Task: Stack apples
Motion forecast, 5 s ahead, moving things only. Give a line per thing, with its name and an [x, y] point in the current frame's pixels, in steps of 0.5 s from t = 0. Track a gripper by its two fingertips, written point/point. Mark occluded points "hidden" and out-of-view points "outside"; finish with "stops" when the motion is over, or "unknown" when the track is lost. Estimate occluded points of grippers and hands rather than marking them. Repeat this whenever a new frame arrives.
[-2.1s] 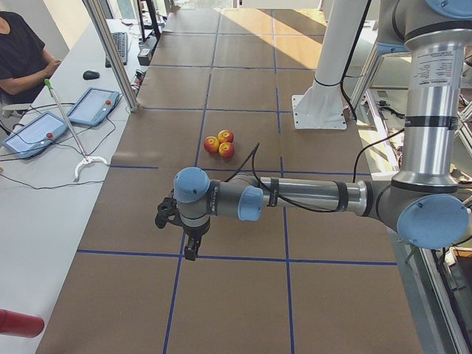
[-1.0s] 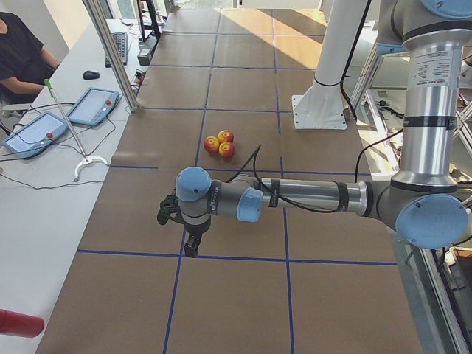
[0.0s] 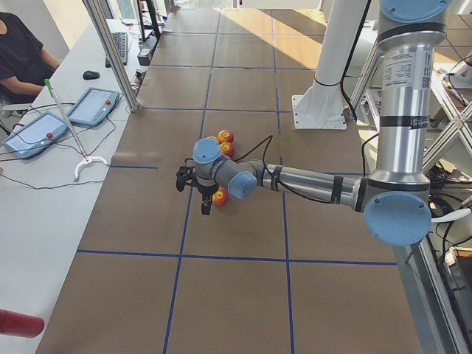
red-yellow apple: [220, 197] [220, 197] [220, 197] [220, 197] [220, 197] [219, 198] [219, 187] [219, 163] [219, 139] [221, 136] [223, 133]
robot's left gripper: [208, 212]/[211, 192] [216, 207]/[217, 188] [219, 208]/[220, 190] [218, 205]/[220, 187] [217, 204]/[219, 186] [218, 208]/[220, 189] [218, 208]/[220, 192] [218, 183]/[220, 169] [218, 149]/[217, 136] [228, 142]/[226, 130] [224, 140]/[222, 129]

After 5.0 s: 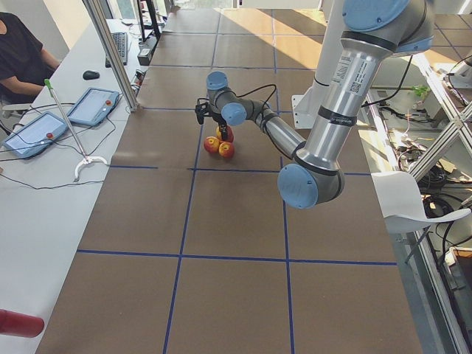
robot's left gripper: [224, 140]/[223, 129] [219, 142]/[217, 131] [220, 142]/[218, 131] [221, 142]/[219, 131] [222, 141]/[220, 129] [221, 140]/[219, 125] [205, 140]/[206, 125] [186, 167]/[193, 150] [173, 214]/[186, 193] [182, 254]/[195, 229] [199, 265]/[211, 238]

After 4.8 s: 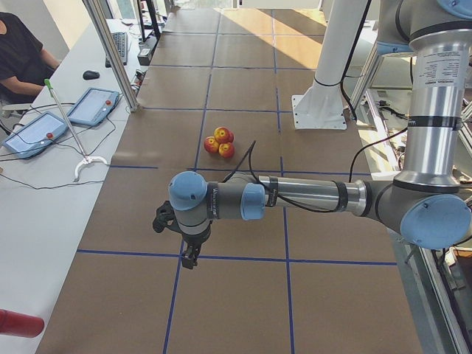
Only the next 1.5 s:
robot's left gripper: [195, 263]/[206, 237] [202, 265]/[213, 239] stops

